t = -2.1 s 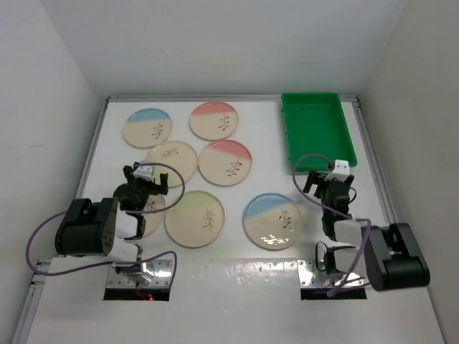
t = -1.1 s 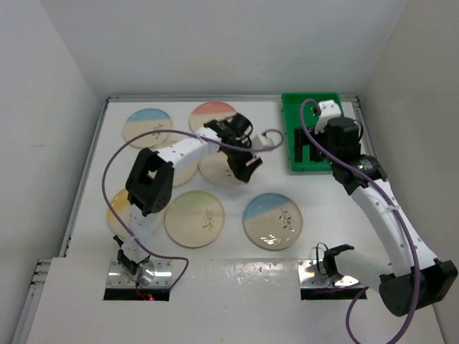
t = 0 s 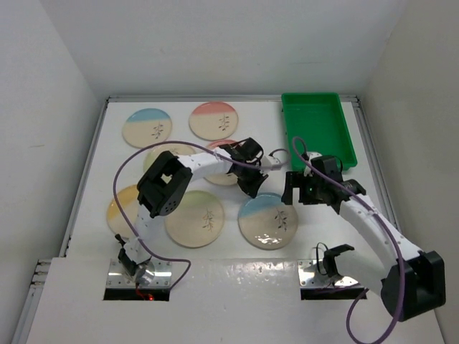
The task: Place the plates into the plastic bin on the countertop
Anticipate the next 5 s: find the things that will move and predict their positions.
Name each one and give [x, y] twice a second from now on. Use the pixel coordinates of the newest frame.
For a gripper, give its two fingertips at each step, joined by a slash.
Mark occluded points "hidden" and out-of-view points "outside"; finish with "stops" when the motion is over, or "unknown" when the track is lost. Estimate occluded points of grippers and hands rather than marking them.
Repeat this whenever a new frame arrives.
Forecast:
blue and cream plate: [268, 221] [260, 218] [252, 214] [254, 192] [281, 128] [320, 124] [314, 131] stops
pink and cream plate: [225, 163] [225, 163] [225, 163] [225, 163] [225, 163] [225, 163] [225, 163] [226, 165] [229, 166] [231, 166] [240, 151]
robot's left gripper: [255, 196]/[255, 196] [252, 184]/[252, 184] [246, 185]/[246, 185] [247, 152]/[252, 161] [201, 113]/[211, 121] [195, 128]/[203, 134] [200, 150]/[209, 155] [209, 149]/[210, 150] [216, 149]/[216, 149] [219, 144]/[219, 144] [216, 143]/[219, 146]
robot's right gripper: [283, 199]/[307, 198] [274, 212]/[291, 213] [273, 216]/[273, 216] [278, 195]/[279, 195] [305, 134]/[306, 135] [329, 139]/[329, 140] [318, 139]/[321, 149] [313, 129]/[326, 142] [256, 157]/[270, 159] [248, 164]/[255, 167] [251, 165]/[253, 166]

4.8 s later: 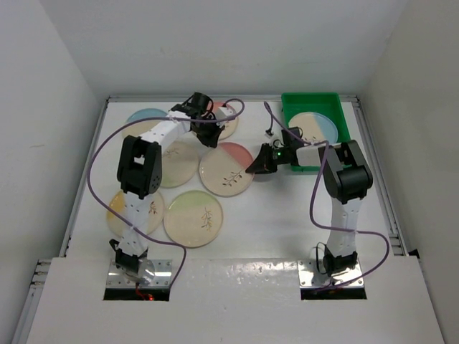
pink and cream plate: [227, 169] [261, 124] [318, 118] [315, 129] stops
green and cream plate: [171, 164] [171, 164] [171, 164] [171, 164] [171, 164] [171, 164] [175, 165] [196, 165] [201, 167] [213, 155] [294, 115]
robot's left gripper: [217, 146]/[217, 146] [196, 118]/[205, 125] [174, 114]/[185, 120] [151, 126]/[164, 130] [137, 143]/[150, 146] [141, 154]/[152, 155] [155, 156]/[155, 156] [179, 149]/[179, 149] [186, 145]/[186, 145] [184, 141]/[189, 144] [172, 124]/[180, 128]
robot's right gripper: [249, 171]/[249, 172] [279, 131]/[280, 133] [329, 129]/[329, 131] [322, 139]/[323, 145] [321, 138]/[328, 150] [314, 138]/[326, 148] [285, 133]/[303, 138] [224, 160]/[239, 160] [219, 160]/[225, 162] [228, 160]/[229, 160] [309, 122]/[309, 123]

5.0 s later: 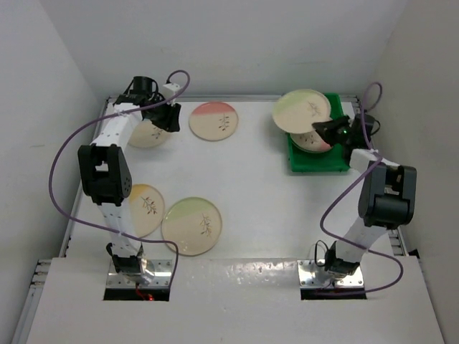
green and cream plate: [302, 111] [316, 126] [315, 130] stops
green and cream plate: [191, 226] [191, 226] [191, 226] [191, 226] [191, 226] [197, 224] [206, 208] [220, 184] [288, 118] [316, 127] [315, 128]
robot's left gripper: [172, 125]/[180, 129] [176, 134]/[184, 139] [181, 142]/[188, 147] [191, 156]/[197, 167] [187, 192]/[192, 202] [193, 198]/[193, 198] [199, 182]/[199, 182] [187, 152]/[193, 160] [156, 150]/[166, 157] [136, 169]/[149, 175] [115, 185]/[132, 191]
robot's right gripper: [313, 124]/[314, 126] [326, 137]/[326, 139] [323, 143]/[326, 153] [316, 140]/[327, 151] [289, 145]/[307, 150] [250, 182]/[266, 180] [223, 198]/[227, 198] [239, 180]/[240, 181] [318, 126]/[319, 128] [324, 140]/[325, 143] [316, 140]/[325, 152]

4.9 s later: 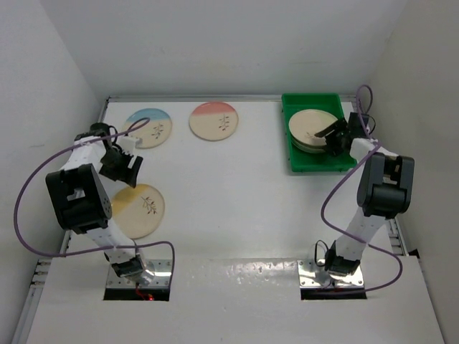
yellow and cream plate: [136, 211] [136, 211] [160, 201] [178, 196] [181, 208] [250, 143] [325, 128] [318, 127] stops
pink and cream plate: [214, 121] [214, 121] [214, 121] [214, 121] [214, 121] [214, 121] [214, 121] [214, 121] [214, 121] [214, 121] [221, 135]
robot's left gripper: [117, 181]/[135, 187] [116, 199]/[131, 203] [137, 191]/[137, 191] [169, 166]/[169, 166] [171, 167]/[171, 167] [153, 155]/[153, 155] [150, 155]/[151, 155] [150, 157]/[152, 157] [172, 140]/[179, 144] [187, 126]/[198, 128] [201, 128]/[201, 128]
robot's right gripper: [317, 136]/[325, 148] [314, 144]/[329, 154] [258, 150]/[273, 150] [203, 184]/[214, 184] [202, 195]/[203, 195] [239, 134]/[240, 134] [337, 142]/[337, 143] [328, 140]/[329, 143] [321, 136]/[335, 148] [298, 138]/[316, 143] [295, 134]/[313, 139]

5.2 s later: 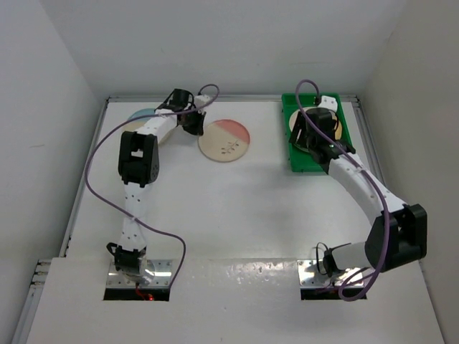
pink and cream plate: [224, 140] [225, 157] [226, 180] [227, 179] [245, 154] [307, 128] [316, 125] stops
blue and cream plate: [147, 128] [147, 128] [147, 128] [147, 128] [147, 128] [147, 128] [147, 128] [147, 128] [151, 128] [184, 156] [196, 176]
robot's left gripper: [203, 135]/[203, 135] [205, 149]/[205, 149] [212, 161]/[212, 161] [213, 159]/[213, 159] [192, 128]/[196, 132] [134, 129]/[141, 128] [128, 132]/[135, 131] [124, 131]/[135, 130] [129, 133]/[130, 133] [162, 146]/[166, 148] [182, 158]/[182, 158]
robot's right gripper: [296, 133]/[315, 138] [283, 140]/[305, 142] [250, 169]/[268, 169] [245, 180]/[245, 180] [263, 150]/[264, 150] [328, 130]/[329, 132] [327, 135]/[332, 146] [321, 136]/[333, 146] [304, 127]/[320, 134] [296, 128]/[312, 133] [244, 152]/[262, 151]

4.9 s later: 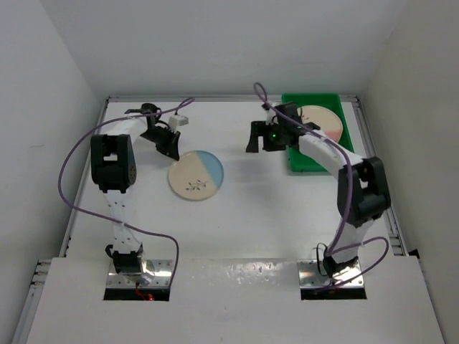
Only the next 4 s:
blue and cream plate: [196, 176] [201, 181] [213, 162] [291, 128] [317, 122] stops
robot's left gripper: [180, 159]/[180, 159] [193, 155]/[193, 155] [186, 143]/[192, 148] [162, 124]/[172, 129] [162, 127]/[172, 131] [162, 127]/[171, 131] [159, 134]/[168, 142] [150, 196]/[163, 214] [146, 183]/[165, 199]
robot's right gripper: [248, 150]/[266, 148] [223, 174]/[231, 174] [229, 170]/[230, 170] [319, 122]/[319, 124] [325, 137]/[326, 142] [324, 137]/[337, 148] [332, 180]/[354, 195] [318, 189]/[338, 200] [316, 192]/[334, 206]

